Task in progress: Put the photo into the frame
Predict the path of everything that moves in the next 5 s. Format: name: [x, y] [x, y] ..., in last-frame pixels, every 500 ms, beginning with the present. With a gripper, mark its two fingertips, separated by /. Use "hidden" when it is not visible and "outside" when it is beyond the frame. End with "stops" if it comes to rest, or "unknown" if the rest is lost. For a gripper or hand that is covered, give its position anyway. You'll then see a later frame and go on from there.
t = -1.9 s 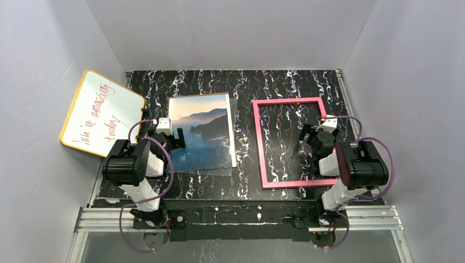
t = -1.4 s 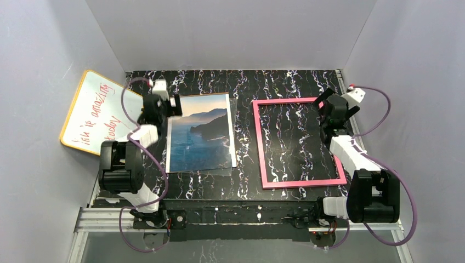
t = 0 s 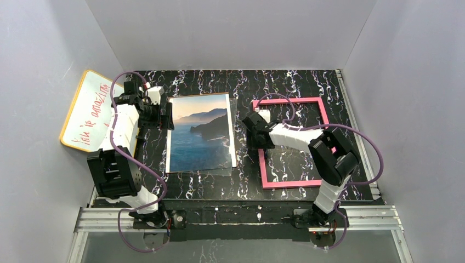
pink wooden picture frame: [295, 142] [289, 141] [271, 136] [244, 126] [233, 122] [241, 122] [251, 121] [264, 122] [278, 127] [281, 132] [268, 137]
robot's left gripper: [155, 128]/[173, 128] [163, 128]/[181, 132] [170, 130]/[188, 134] [172, 121]/[190, 124] [184, 110]/[201, 114] [207, 97]/[226, 102] [224, 95]/[243, 102] [226, 98]/[245, 106] [215, 117]/[231, 127] [214, 120]/[230, 131] [212, 120]/[227, 132]
robot's right gripper: [252, 146]/[267, 146] [256, 149]/[259, 149] [234, 129]/[238, 130] [214, 113]/[217, 115] [216, 106]/[218, 109] [225, 101]/[233, 111] [238, 99]/[253, 106] [271, 109]/[277, 110] [291, 116]/[297, 118] [301, 125]/[308, 127] [291, 139]/[297, 140]

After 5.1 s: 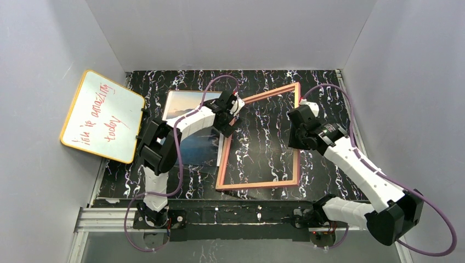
pink wooden picture frame: [263, 138] [261, 140] [260, 142] [260, 144] [266, 145] [274, 147] stops
robot's left gripper: [211, 120]/[225, 132] [205, 119]/[219, 131] [204, 118]/[218, 130] [205, 119]/[219, 131] [214, 123]/[227, 136] [211, 111]/[227, 121] [158, 120]/[175, 129] [157, 132]/[172, 142] stops
robot's right gripper: [291, 143]/[297, 144] [295, 151]/[300, 151] [295, 153]/[300, 152] [286, 153]/[302, 152] [282, 142]/[298, 147] [259, 136]/[273, 142] [210, 154]/[224, 159] [210, 167]/[223, 171] [204, 169]/[213, 174] [205, 163]/[211, 166] [204, 161]/[211, 165]

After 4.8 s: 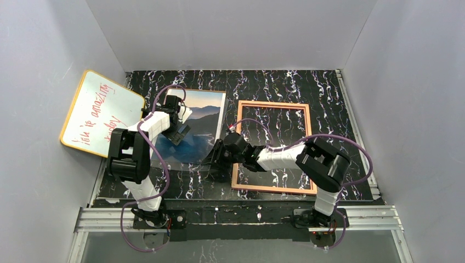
clear plastic sheet: [187, 131] [187, 130] [222, 128] [241, 142] [243, 147] [243, 147] [243, 147] [247, 145] [260, 133] [268, 130] [271, 137]
robot's left gripper: [157, 131]/[172, 142] [158, 135]/[174, 146] [158, 107]/[176, 116] [186, 127]/[200, 141] [189, 130]/[202, 145] [192, 130]/[204, 145] [191, 132]/[204, 147] [192, 132]/[204, 147] [198, 121]/[212, 135] [211, 122]/[226, 134] [223, 126]/[237, 135]
robot's right gripper: [203, 161]/[209, 165] [208, 159]/[208, 160] [236, 147]/[236, 147] [266, 173]/[272, 177] [271, 157]/[288, 168] [271, 151]/[284, 163] [266, 147]/[273, 156] [266, 145]/[269, 149] [272, 132]/[272, 132] [290, 135]/[290, 135] [299, 137]/[299, 137]

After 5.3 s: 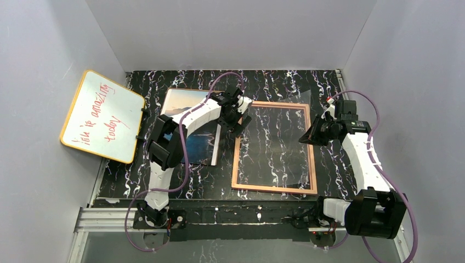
clear plastic sheet: [273, 141] [270, 142] [268, 143] [266, 135] [264, 134] [264, 142] [265, 146] stops
robot's left gripper: [224, 126]/[238, 136] [229, 134]/[236, 139] [221, 128]/[234, 137] [197, 106]/[213, 111] [194, 117]/[210, 123] [193, 119]/[208, 125] [193, 119]/[208, 126] [196, 130]/[210, 137] [204, 131]/[217, 140] [206, 131]/[220, 140] [208, 131]/[221, 140]
robot's right gripper: [300, 140]/[300, 140] [297, 144]/[297, 144] [293, 143]/[293, 143] [288, 130]/[288, 130] [285, 130]/[285, 130] [287, 141]/[287, 141] [289, 147]/[289, 147] stops

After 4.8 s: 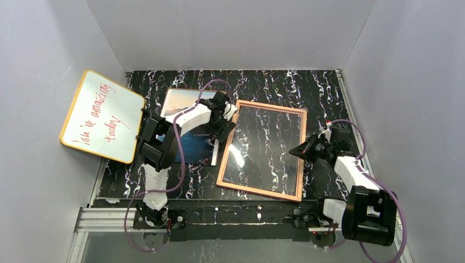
clear plastic sheet: [265, 149] [265, 145] [264, 139] [263, 139] [263, 139] [263, 139] [262, 142] [262, 145] [262, 142] [262, 139] [262, 138]
robot's right gripper: [290, 151]/[290, 151] [290, 146]/[290, 146] [289, 138]/[289, 138] [287, 140]/[287, 140] [286, 138]/[286, 138] [286, 136]/[286, 136] [286, 140]/[286, 140] [286, 141]/[286, 141] [287, 140]/[287, 140] stops

